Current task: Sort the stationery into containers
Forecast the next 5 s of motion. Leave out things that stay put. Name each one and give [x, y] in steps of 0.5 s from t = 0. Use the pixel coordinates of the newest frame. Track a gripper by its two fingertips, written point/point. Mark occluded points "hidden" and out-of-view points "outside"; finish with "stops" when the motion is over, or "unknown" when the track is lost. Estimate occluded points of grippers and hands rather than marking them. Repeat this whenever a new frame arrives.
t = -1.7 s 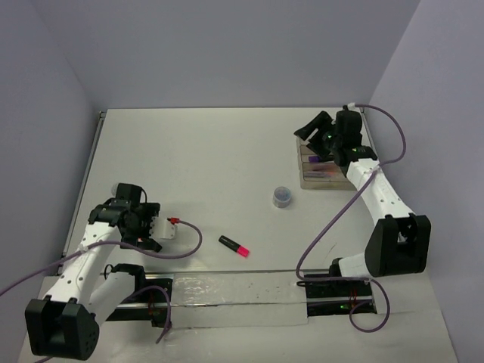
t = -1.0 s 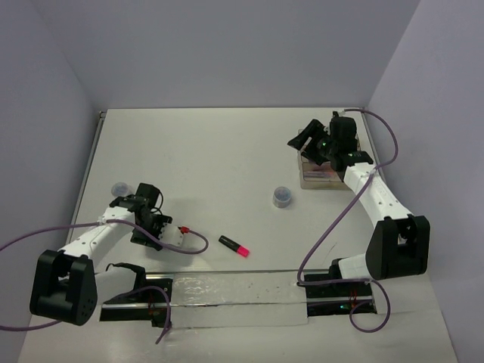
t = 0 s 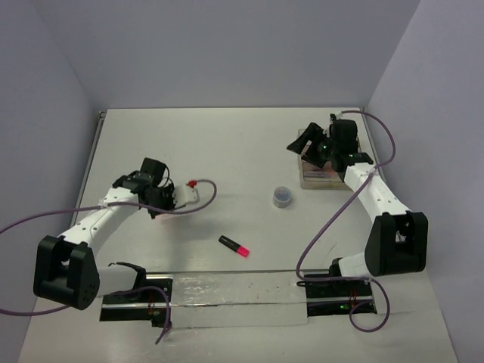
orange-capped black highlighter: hidden [208, 166] [208, 166] [208, 166] [208, 166] [206, 159] [202, 141] [200, 137] [199, 138] [208, 143] [273, 146]
robot's left gripper: [165, 209]/[166, 211] [182, 159]/[182, 159] [177, 153]/[182, 156] [203, 149]/[220, 156] [204, 167]/[214, 170] [207, 169]/[210, 170] [197, 133]/[202, 135] [198, 137]/[202, 139] [199, 138]/[203, 140] [186, 134]/[209, 146] [175, 149]/[198, 163]
robot's right gripper: [288, 147]/[302, 156] [255, 141]/[269, 144] [238, 122]/[255, 122] [277, 131]/[297, 140] [276, 135]/[296, 143] [271, 138]/[288, 145] [234, 144]/[247, 147] [210, 129]/[220, 135] [198, 126]/[203, 130] [209, 132]/[211, 133] [327, 132]/[328, 135]

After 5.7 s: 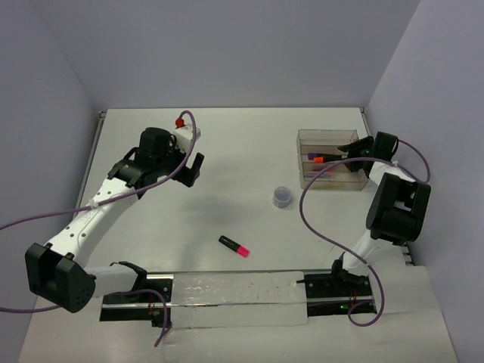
pink-capped black highlighter: [234, 246] [234, 246] [234, 246] [234, 246] [236, 235] [265, 201] [321, 159] [330, 153] [324, 155] stops
robot's left gripper: [177, 160]/[199, 174] [172, 159]/[194, 173] [115, 158]/[145, 163] [101, 164]/[131, 164] [102, 166]/[132, 166] [103, 167]/[132, 168] [105, 171]/[133, 172] [107, 173]/[135, 174] [107, 173]/[135, 174] [94, 156]/[125, 157] [93, 181]/[122, 181]
robot's right gripper: [340, 147]/[343, 159] [314, 137]/[327, 149] [244, 204]/[263, 189] [235, 256]/[249, 234] [229, 247]/[230, 245] [268, 140]/[273, 142] [326, 142]/[327, 149] [332, 152]/[332, 158] [332, 140]/[333, 156] [283, 120]/[305, 127] [264, 140]/[288, 138]

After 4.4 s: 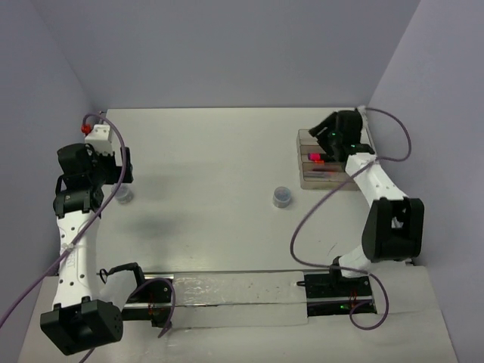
small clear jar of clips: [282, 197] [282, 197] [282, 197] [282, 197] [282, 194] [299, 118] [336, 120] [344, 135] [341, 139] stops
robot's left gripper: [102, 164]/[131, 165] [93, 173]/[122, 173] [92, 189]/[122, 189] [92, 187]/[121, 187] [91, 186]/[121, 186] [91, 185]/[121, 186] [93, 185]/[122, 186] [93, 185]/[122, 186] [93, 186]/[123, 186] [96, 187]/[124, 188] [102, 186]/[127, 186]
robot's right gripper: [310, 130]/[320, 142] [275, 123]/[298, 121] [268, 183]/[292, 177] [273, 198]/[295, 192] [274, 198]/[290, 194] [275, 104]/[292, 105] [336, 115]/[352, 121] [338, 134]/[353, 140] [334, 139]/[348, 145] [330, 136]/[351, 144] [325, 112]/[349, 121]

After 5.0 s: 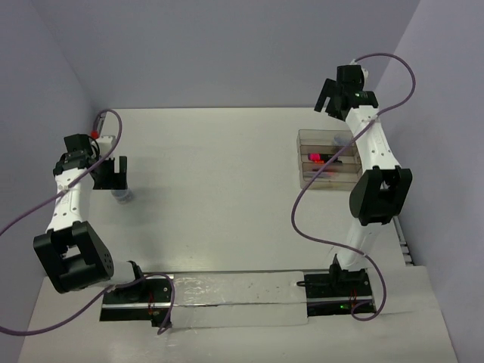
small clear jar of clips: [122, 193] [122, 193] [122, 193] [132, 187] [152, 173] [167, 164] [173, 167] [178, 171] [231, 175] [245, 178] [247, 178]
robot's left gripper: [102, 186]/[126, 186] [109, 194]/[132, 193] [113, 191]/[129, 191] [120, 189]/[136, 189] [147, 170]/[160, 177] [160, 155]/[174, 162] [163, 154]/[177, 159] [167, 161]/[180, 169] [235, 168]/[242, 180] [242, 169]/[252, 184] [232, 144]/[248, 162]
robot's right gripper: [321, 110]/[345, 119] [302, 114]/[327, 121] [301, 114]/[326, 121] [294, 117]/[319, 123] [225, 138]/[243, 132] [205, 187]/[218, 165] [172, 178]/[186, 155] [189, 173]/[201, 149] [252, 161]/[273, 142] [262, 165]/[285, 151] [269, 140]/[293, 129]

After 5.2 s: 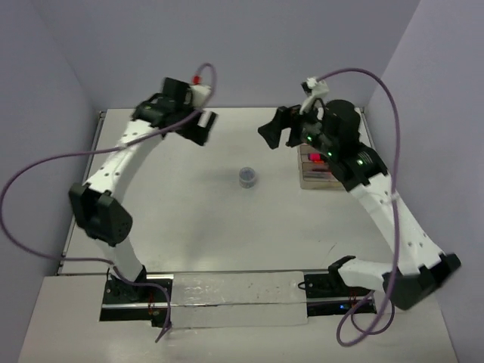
small clear jar of clips: [247, 178] [247, 178] [248, 178] [264, 160] [303, 126] [318, 134] [316, 138] stops
robot's left gripper: [185, 129]/[207, 141] [116, 152]/[144, 155] [116, 159]/[143, 161] [117, 159]/[143, 161] [117, 162]/[144, 163] [118, 163]/[144, 165] [117, 164]/[144, 166] [117, 164]/[143, 166] [101, 176]/[130, 174] [96, 190]/[126, 187] [92, 190]/[123, 185]
robot's right gripper: [258, 129]/[282, 122] [234, 175]/[255, 168] [239, 179]/[259, 171] [244, 174]/[259, 168] [312, 116]/[328, 120] [312, 133]/[327, 137] [308, 137]/[325, 141] [305, 122]/[327, 129] [319, 143]/[343, 152] [319, 176]/[341, 185] [317, 178]/[339, 187]

